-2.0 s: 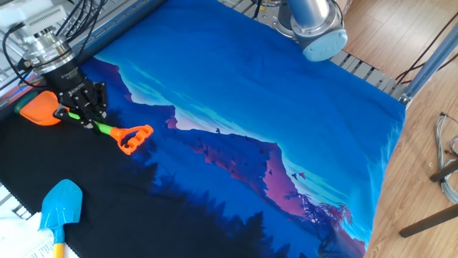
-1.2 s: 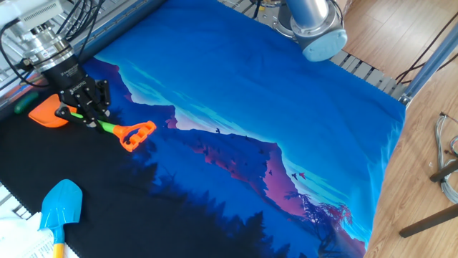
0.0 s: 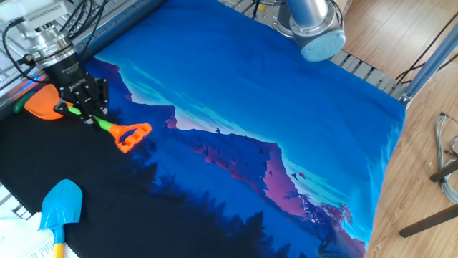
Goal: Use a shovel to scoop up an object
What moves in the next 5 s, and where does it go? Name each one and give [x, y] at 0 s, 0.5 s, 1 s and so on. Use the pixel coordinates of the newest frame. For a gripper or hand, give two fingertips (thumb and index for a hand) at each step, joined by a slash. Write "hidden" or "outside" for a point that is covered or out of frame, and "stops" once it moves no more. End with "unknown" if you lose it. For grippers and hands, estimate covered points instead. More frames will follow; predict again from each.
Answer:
orange shovel with green shaft: [85, 117] [83, 119] [80, 121] [77, 123] [77, 123] [81, 122] stops
green toy cucumber: [25, 102] [38, 118] [51, 133] [64, 148] stops
gripper: [103, 127]/[103, 127] [88, 130]/[88, 130] [86, 134]/[86, 134] [90, 135]/[80, 139] [98, 126]/[67, 139] [91, 119]/[63, 132] [72, 118]/[72, 119] [65, 111]/[64, 111] [59, 108]/[59, 108] [59, 107]/[59, 107] [64, 105]/[64, 105]

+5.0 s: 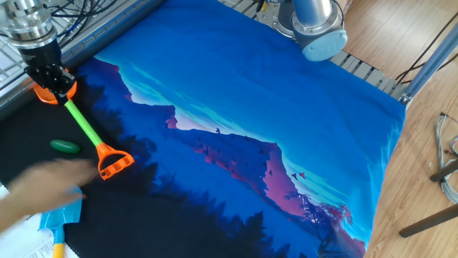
orange shovel with green shaft: [82, 122] [82, 122] [81, 123] [80, 124] [79, 126] [102, 143] [108, 148] [103, 148] stops
blue shovel with yellow shaft: [61, 219] [61, 219] [60, 219] [58, 219] [57, 219] [57, 219] [54, 220] stops
human hand: [84, 196]/[98, 171] [107, 183]/[103, 167] [115, 180]/[104, 167] [113, 182]/[103, 168] [112, 184]/[101, 170] [129, 211]/[118, 189] [137, 214]/[123, 198] [114, 211]/[115, 203] outside outside outside
gripper: [64, 104]/[64, 104] [57, 104]/[57, 104] [56, 103]/[55, 103] [57, 103]/[56, 103] [59, 103]/[58, 103] [60, 102]/[59, 102] [60, 104]/[59, 103] [60, 102]/[60, 102] [61, 104]/[60, 104] [56, 105]/[56, 104] [55, 103]/[55, 103]

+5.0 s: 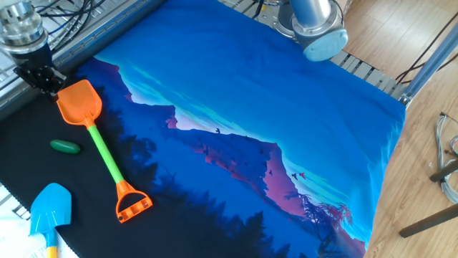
gripper: [55, 103]/[55, 103] [60, 96]/[60, 96] [65, 99]/[64, 99] [70, 106]/[68, 106] [69, 103]/[68, 103] [67, 101]/[66, 101] [61, 101]/[58, 101] [69, 102]/[59, 102] [89, 105]/[50, 110] [96, 110]/[59, 118] [99, 120]/[74, 127]

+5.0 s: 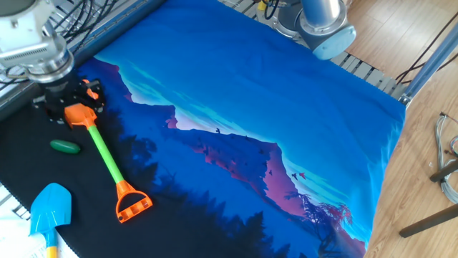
gripper: [99, 120]/[74, 128] [105, 128]/[78, 138] [114, 133]/[88, 145] [117, 134]/[92, 148] [116, 137]/[92, 153] [119, 144]/[95, 159] [119, 149]/[97, 162] [120, 155]/[102, 166] [117, 160]/[108, 165] [116, 159]/[111, 161] [117, 155]/[116, 156]

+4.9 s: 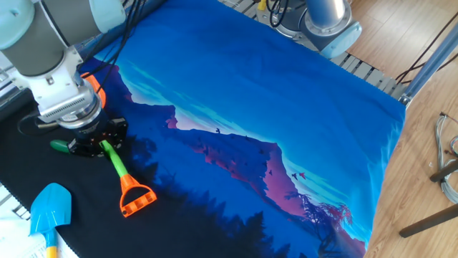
orange shovel with green shaft: [107, 144] [109, 146] [112, 148] [108, 147] [104, 146] [102, 147] [101, 148] [102, 157] [105, 183] [110, 198] [116, 210]
gripper: [116, 156]/[115, 157] [120, 157]/[119, 157] [123, 160]/[122, 161] [121, 160]/[120, 161] [111, 154]/[110, 155] [108, 154]/[107, 155] [105, 155]/[103, 156] [109, 164]/[107, 164] [109, 186]/[107, 187] [118, 210]/[116, 211] [125, 220]/[122, 222]

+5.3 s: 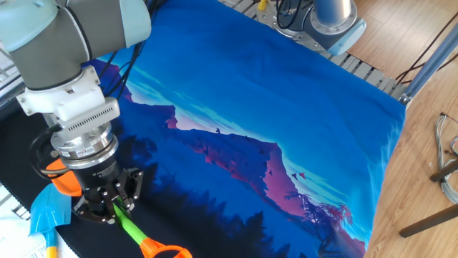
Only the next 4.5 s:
orange shovel with green shaft: [120, 216] [123, 219] [121, 211] [122, 207] [122, 204] [121, 199] [118, 190] [113, 178] [108, 168] [101, 158]
green toy cucumber: hidden hidden [65, 146] [65, 146] [65, 146] [65, 145] [65, 142] [63, 137] [57, 130] [47, 120]
gripper: [127, 221]/[125, 223] [131, 223]/[129, 225] [131, 219]/[129, 220] [131, 214]/[130, 215] [130, 211]/[129, 212] [129, 206]/[128, 207] [127, 199]/[126, 200] [123, 187]/[123, 188] [119, 177]/[118, 177] [113, 166]/[112, 166]

